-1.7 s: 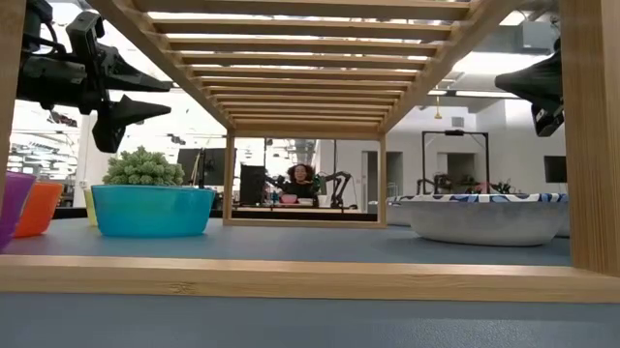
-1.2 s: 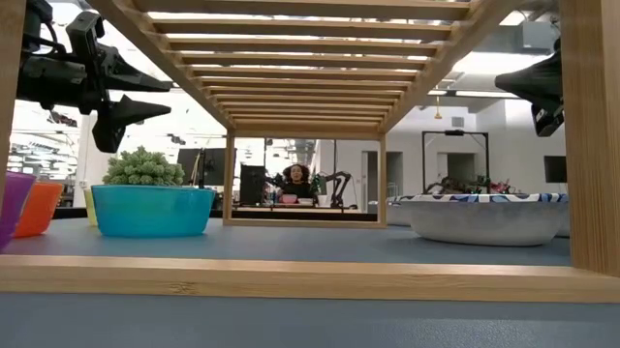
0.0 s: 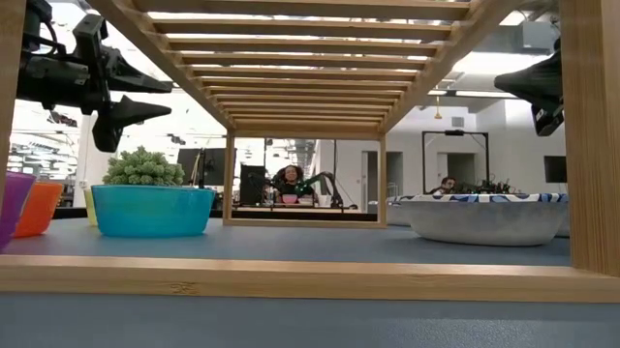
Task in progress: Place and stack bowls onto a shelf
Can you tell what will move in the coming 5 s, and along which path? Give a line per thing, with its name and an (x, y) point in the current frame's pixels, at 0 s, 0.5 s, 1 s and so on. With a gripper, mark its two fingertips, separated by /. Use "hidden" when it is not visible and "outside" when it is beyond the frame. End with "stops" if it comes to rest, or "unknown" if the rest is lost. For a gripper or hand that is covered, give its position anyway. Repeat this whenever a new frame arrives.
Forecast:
yellow bowl: (124, 208) (124, 208) (124, 208) (124, 208) (124, 208) (124, 208) (124, 208) (124, 208) (121, 208) (129, 189) (145, 156)
robot's left gripper: (169, 107)/(168, 90) (169, 110)/(171, 92) (165, 115)/(169, 98) (167, 62)/(163, 41) (181, 24)/(181, 3) (170, 87)/(184, 78) (139, 134)/(151, 129) (118, 186)/(129, 183) (108, 198)/(115, 198) (112, 197)/(112, 197) (139, 151)/(139, 151)
robot's right gripper: (499, 93)/(499, 95) (500, 92)/(499, 94) (498, 65)/(497, 68) (497, 56)/(497, 62) (489, 45)/(490, 50) (446, 92)/(449, 94) (428, 108)/(431, 110) (429, 111)/(432, 113) (429, 111)/(432, 113) (430, 115)/(433, 116) (434, 122)/(437, 123)

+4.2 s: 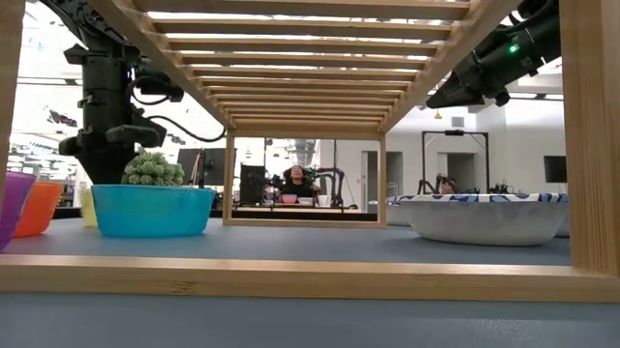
yellow bowl: (120, 208) (136, 176) (151, 144) (160, 102) (227, 38) (278, 37) (297, 49) (301, 67) (302, 71) stops
robot's left gripper: (111, 198)/(112, 198) (128, 183)/(128, 183) (137, 132)/(137, 132) (123, 104)/(123, 104) (227, 54)/(227, 54) (270, 21)/(270, 21) (281, 59)/(281, 59) (274, 86)/(274, 86) (273, 87)/(274, 86) (272, 91)/(281, 81) (274, 72)/(284, 59)
robot's right gripper: (429, 111)/(432, 113) (433, 120)/(436, 121) (434, 122)/(437, 123) (436, 132)/(439, 135) (443, 147)/(446, 149) (441, 152)/(445, 154) (448, 159)/(452, 161) (453, 163)/(456, 165) stops

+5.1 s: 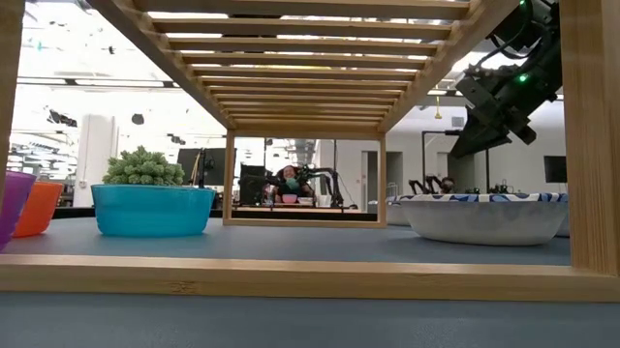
orange bowl: (17, 209) (17, 209) (17, 209) (17, 209) (26, 209) (41, 209) (55, 148) (132, 95) (208, 42) (262, 25) (282, 36)
robot's left gripper: (267, 62)/(276, 48) (167, 19)/outside (90, 106)/(82, 89) (35, 185)/(18, 178) (29, 196)/(22, 194) (10, 193)/(10, 193) (31, 127)/(31, 127) (120, 63)/(120, 63) (185, 48)/(185, 48) (253, 27)/(253, 27) (250, 49)/(250, 49)

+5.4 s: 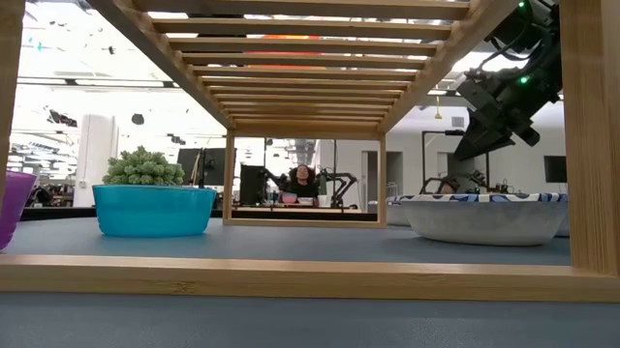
orange bowl: (284, 52) (293, 57) (296, 63) stops
blue bowl: (154, 211) (154, 211) (154, 211) (154, 211) (154, 211) (154, 211) (154, 211) (154, 211) (118, 210) (142, 134) (167, 58)
robot's left gripper: (253, 69)/(253, 69) (265, 66)/(266, 64) (246, 65)/(253, 55) (133, 69)/(139, 61) (121, 119)/(130, 109) (109, 170)/(123, 162) (119, 180)/(135, 170) (116, 205)/(130, 199) (95, 206)/(96, 206) (68, 180)/(68, 180) (141, 94)/(141, 94)

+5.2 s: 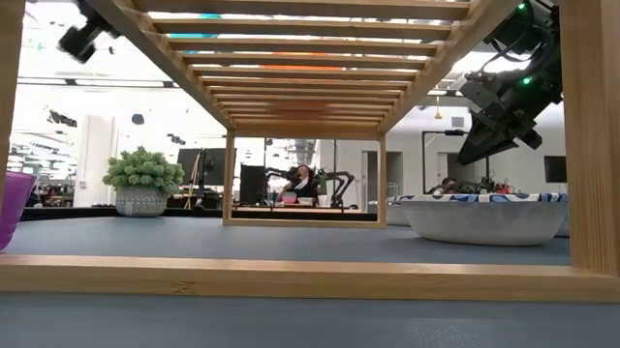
blue bowl: (176, 27) (225, 13) (273, 17) (293, 29) (294, 42) (295, 53) stops
robot's left gripper: (170, 50)/(170, 50) (238, 3)/(238, 3) (269, 25)/(269, 25) (268, 51)/(268, 51) (270, 54)/(270, 54) (273, 55)/(281, 46) (270, 44)/(280, 32) (284, 17)/(284, 16) (284, 44)/(284, 44) (282, 52)/(282, 52) (305, 44)/(305, 44)

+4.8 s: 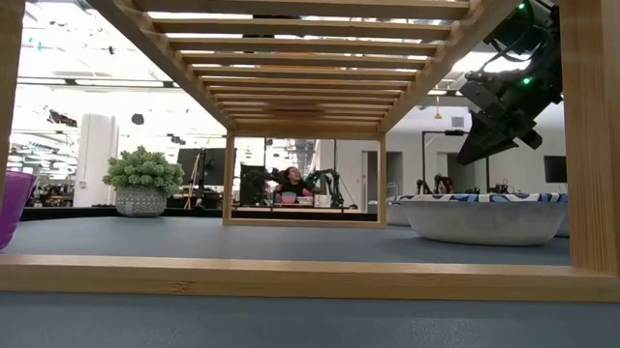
purple bowl: (4, 210) (4, 210) (4, 210) (4, 210) (4, 210) (4, 210) (42, 163) (89, 105) (136, 46) hidden hidden
robot's left gripper: (303, 32)/(303, 32) (307, 58)/(307, 58) (195, 12)/(195, 11) (113, 42)/(110, 20) (22, 130)/(0, 104) outside outside outside (95, 77)/(95, 77) outside outside

